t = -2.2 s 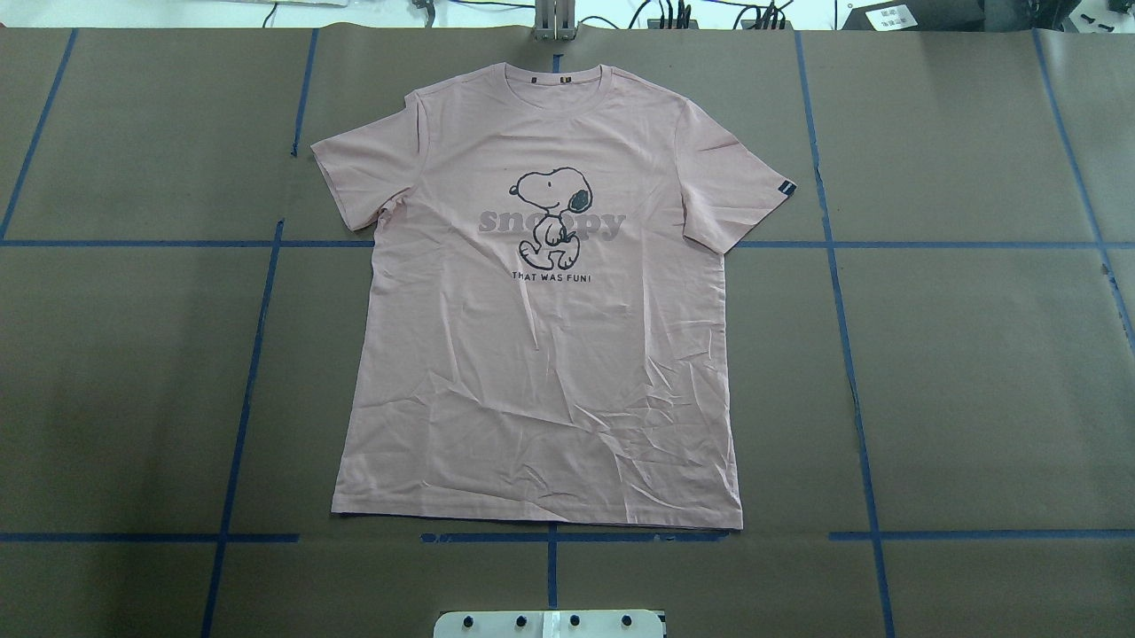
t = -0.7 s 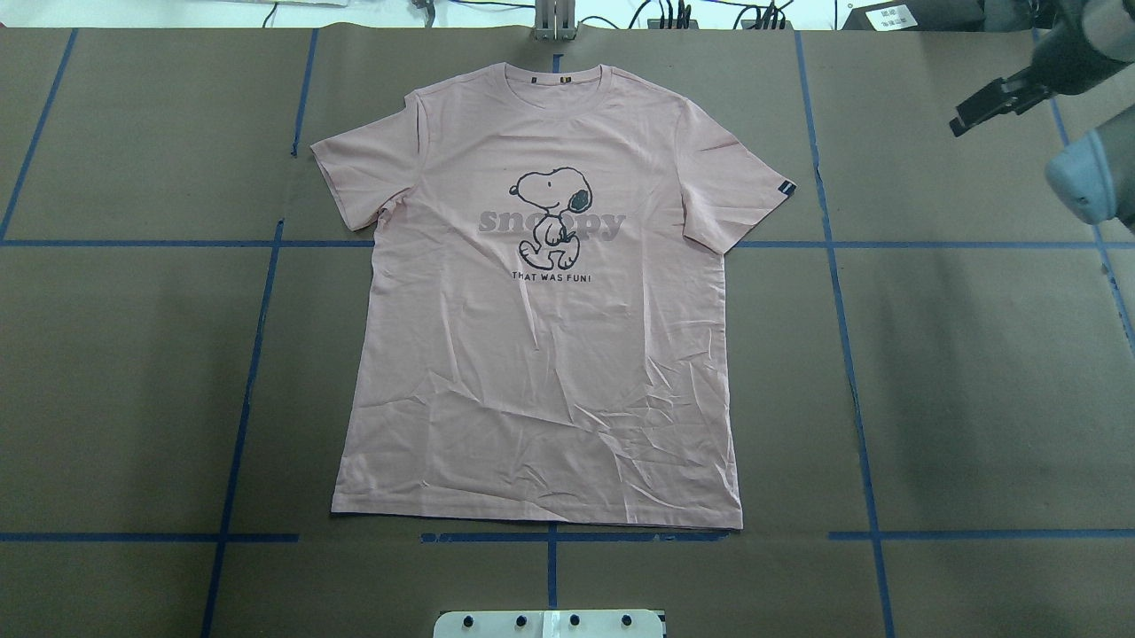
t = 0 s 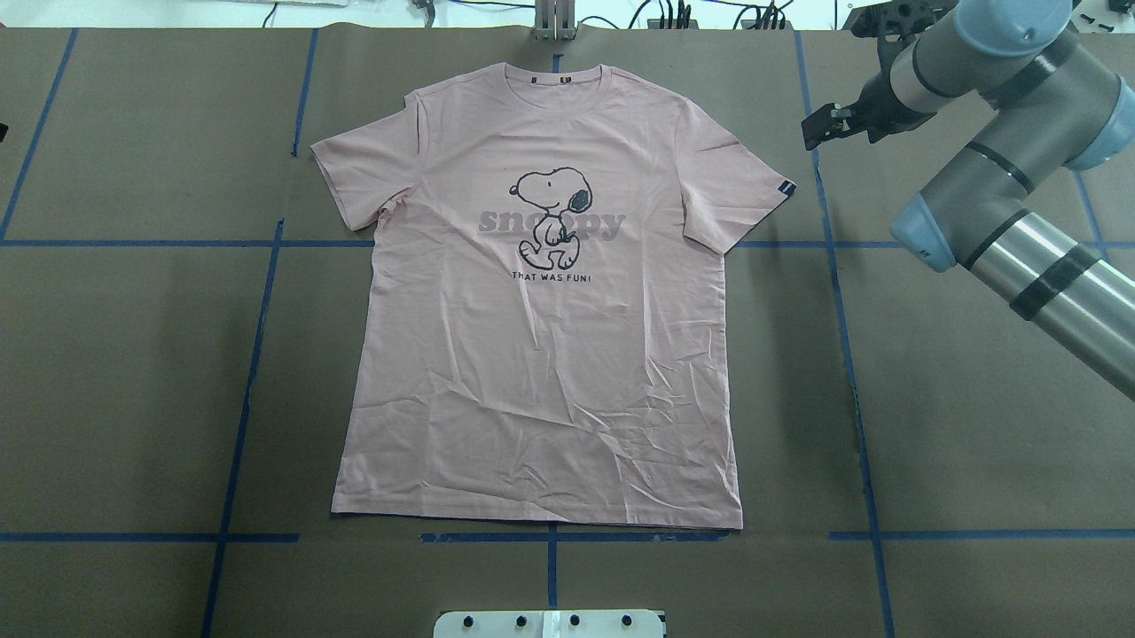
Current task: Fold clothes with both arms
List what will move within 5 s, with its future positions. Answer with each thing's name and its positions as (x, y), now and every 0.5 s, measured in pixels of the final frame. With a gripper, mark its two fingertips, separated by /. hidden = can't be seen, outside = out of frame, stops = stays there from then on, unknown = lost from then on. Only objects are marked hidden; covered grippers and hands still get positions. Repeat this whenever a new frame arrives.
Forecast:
robot's left gripper: outside/(2, 136) outside/(7, 136) outside/(9, 133) outside/(12, 125) outside/(11, 126) outside/(11, 127) outside/(11, 127) outside/(10, 128) outside/(9, 129) outside/(39, 110) (137, 113)/(198, 117)
robot's right gripper: (808, 146)/(866, 139) (782, 171)/(838, 165) (767, 189)/(822, 182) (765, 196)/(819, 189) (768, 192)/(804, 187) (773, 178)/(775, 177) (731, 157)/(732, 157) (645, 140)/(646, 140) (618, 143)/(621, 143) (585, 159)/(638, 162) (650, 181)/(716, 188)

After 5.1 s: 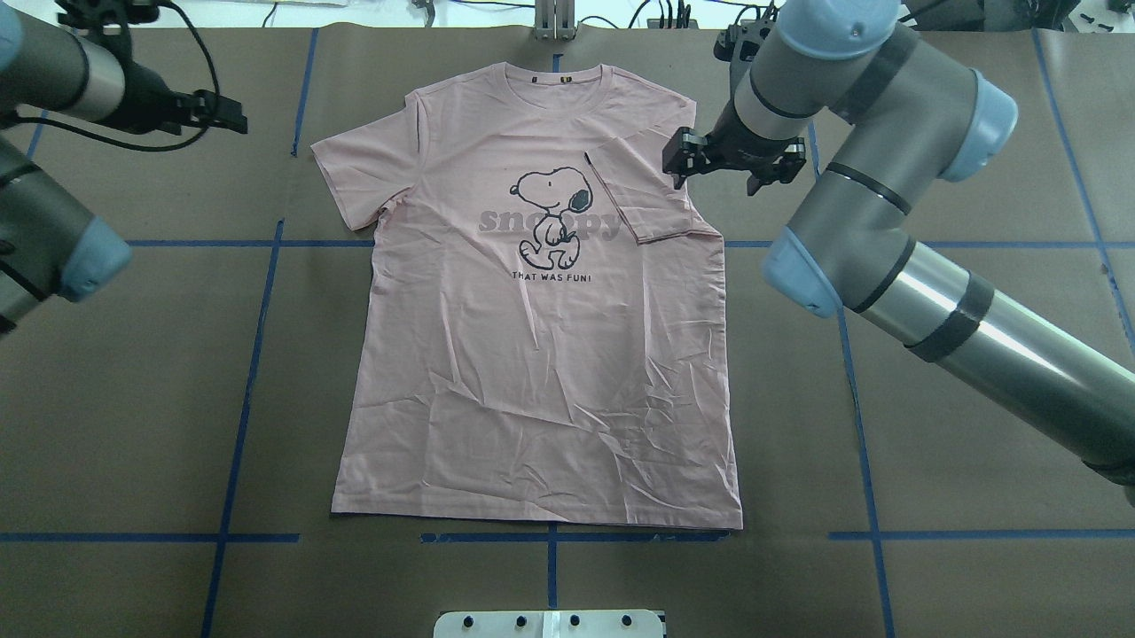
robot's left gripper: (186, 130)/(247, 130) (273, 163)/(332, 159) (291, 161)/(347, 159) (290, 156)/(340, 154) (298, 151)/(343, 149) (317, 149)/(330, 149) (332, 133)/(332, 133) (372, 130)/(373, 130) (477, 141)/(478, 141) (486, 150)/(488, 149) (474, 163)/(520, 147)
robot's right gripper: (681, 185)/(748, 190) (742, 194)/(809, 192) (747, 197)/(813, 194) stops

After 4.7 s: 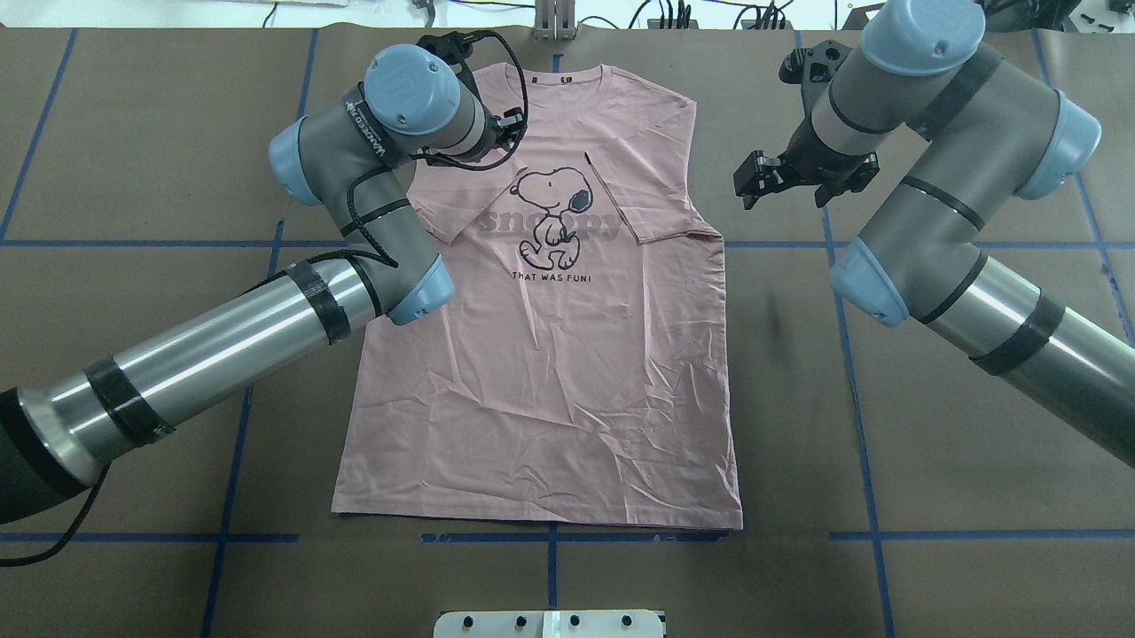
robot's left gripper: (481, 155)/(503, 146) (462, 171)/(519, 150) (401, 219)/(464, 202) (336, 283)/(406, 270) stops
robot's right gripper: (749, 204)/(814, 202) (744, 203)/(810, 203) (731, 257)/(798, 265) (701, 362)/(769, 377) (686, 450)/(755, 464) (693, 474)/(761, 486) (699, 493)/(767, 504) (699, 506)/(768, 516) (700, 510)/(764, 519) (716, 512)/(746, 516) (728, 513)/(733, 514)

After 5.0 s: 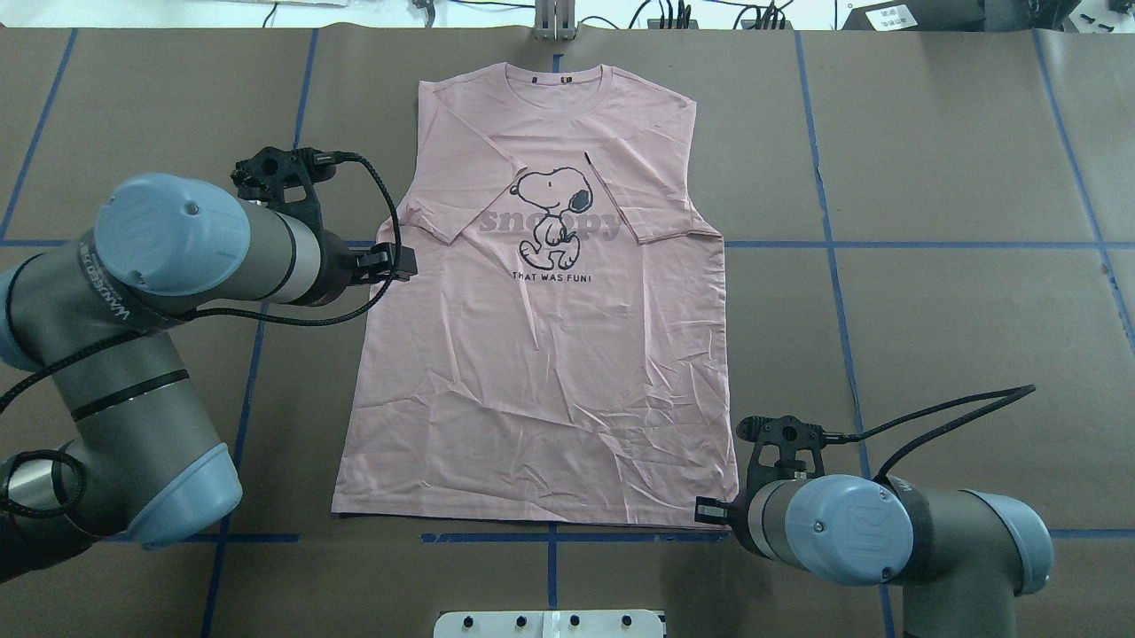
pink Snoopy T-shirt: (546, 305) (546, 305) (546, 305) (546, 305) (546, 305) (546, 305) (546, 305) (546, 306) (543, 312) (543, 323) (549, 350)
robot's left gripper: (333, 285)/(403, 272) (333, 295)/(404, 282) (336, 383)/(405, 363) (322, 453)/(390, 429) (316, 486)/(384, 463) (315, 497)/(383, 475) (312, 507)/(379, 487) (323, 505)/(371, 491) (338, 504)/(360, 497) (346, 503)/(347, 502) (348, 508)/(350, 507)
robot's right gripper: (728, 513)/(732, 514) (725, 511)/(727, 511) (716, 502)/(717, 503) stops

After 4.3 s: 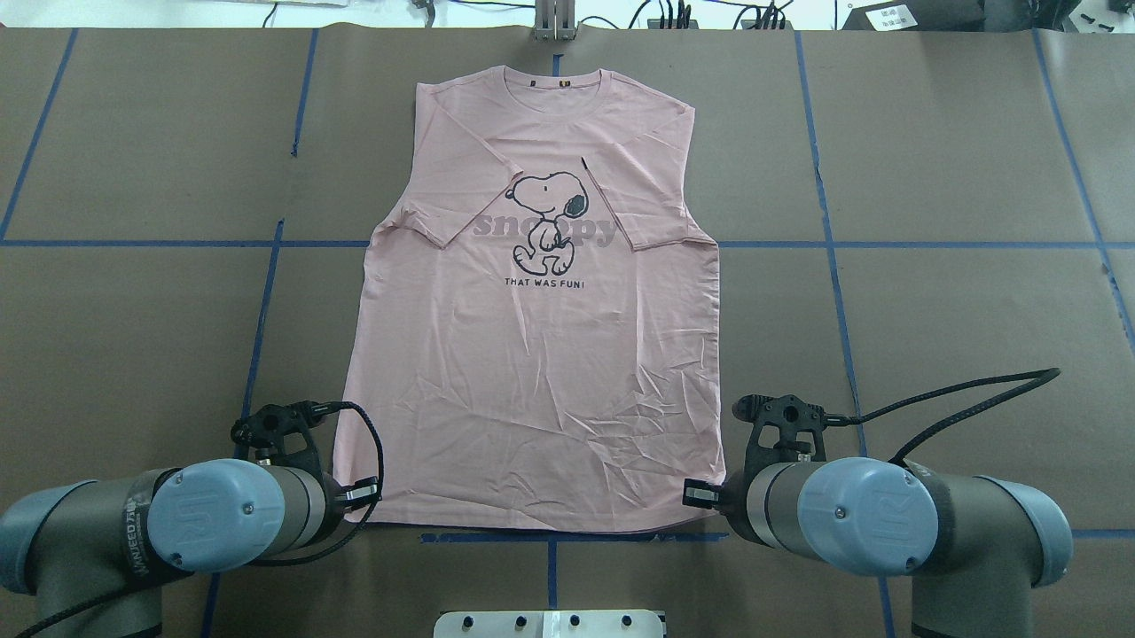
pink Snoopy T-shirt: (541, 314) (547, 341) (553, 367) (555, 398) (551, 401) (549, 352) (548, 311) (543, 295) (544, 286) stops
robot's left gripper: (347, 502)/(349, 502) (347, 505)/(349, 504) (348, 527)/(350, 526) (347, 614)/(349, 614) (345, 612)/(347, 612) (349, 433)/(351, 432) (355, 306)/(357, 305) (362, 231)/(363, 231) (357, 213)/(358, 213) (369, 201)/(370, 201) (377, 197)/(378, 196)
robot's right gripper: (713, 497)/(714, 497) (715, 496)/(717, 496) (746, 524)/(747, 524) (778, 609)/(779, 610) (775, 556)/(777, 557) (715, 389)/(717, 389) (732, 255)/(733, 255) (707, 187)/(708, 187) (723, 168)/(724, 169) (712, 155)/(713, 155) (708, 156)/(709, 156)

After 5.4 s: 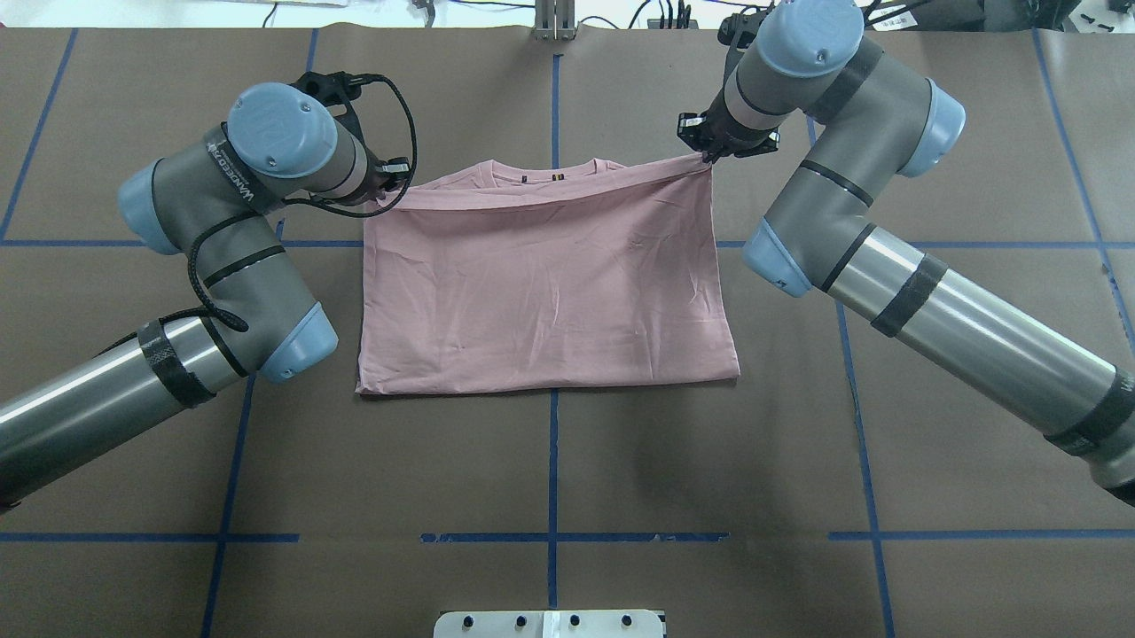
pink Snoopy T-shirt: (546, 280) (546, 281) (545, 283) (544, 284) (544, 284) (544, 284) (544, 284) (544, 284) (552, 290) (621, 361) (666, 438)
robot's left gripper: (378, 193)/(380, 192) (367, 194)/(394, 187) (353, 190)/(413, 174) (355, 188)/(416, 172) (353, 192)/(415, 175) (355, 191)/(417, 174) (355, 191)/(417, 174) (354, 191)/(416, 175) (356, 190)/(418, 173) (361, 188)/(424, 171) (371, 200)/(434, 183)
robot's right gripper: (708, 157)/(709, 157) (695, 156)/(721, 160) (679, 166)/(740, 178) (686, 259)/(748, 276) (686, 328)/(748, 344) (690, 351)/(752, 367) (697, 357)/(754, 372) (717, 365)/(731, 369) (735, 376)/(736, 377) (789, 484)/(791, 484) outside

